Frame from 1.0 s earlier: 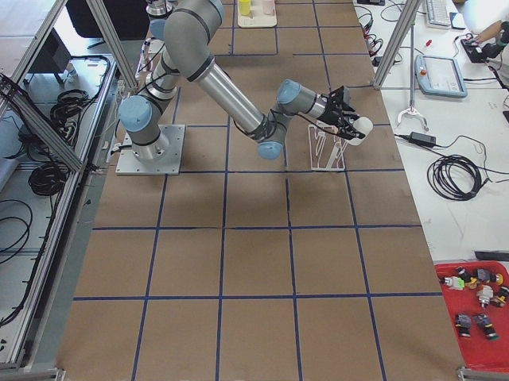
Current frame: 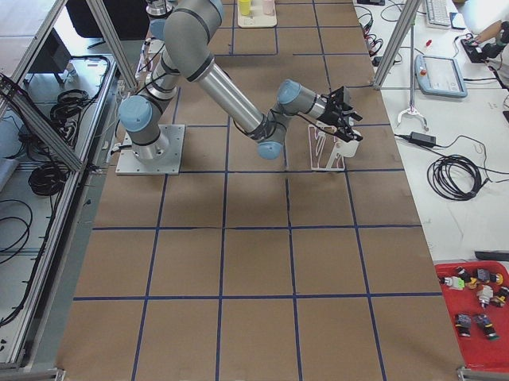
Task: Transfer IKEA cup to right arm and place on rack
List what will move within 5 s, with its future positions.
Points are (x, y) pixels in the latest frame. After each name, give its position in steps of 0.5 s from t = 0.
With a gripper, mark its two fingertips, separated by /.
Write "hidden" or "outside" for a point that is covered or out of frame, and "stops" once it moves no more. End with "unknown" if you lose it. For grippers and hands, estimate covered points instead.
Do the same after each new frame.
robot's right gripper: (363, 121)/(363, 140) (366, 100)/(367, 119) (361, 55)/(363, 75) (335, 25)/(337, 48) (323, 23)/(323, 46) (310, 35)/(308, 56) (295, 44)/(290, 63) (275, 48)/(275, 65) (265, 45)/(266, 62) (257, 53)/(258, 68) (258, 54)/(259, 69)

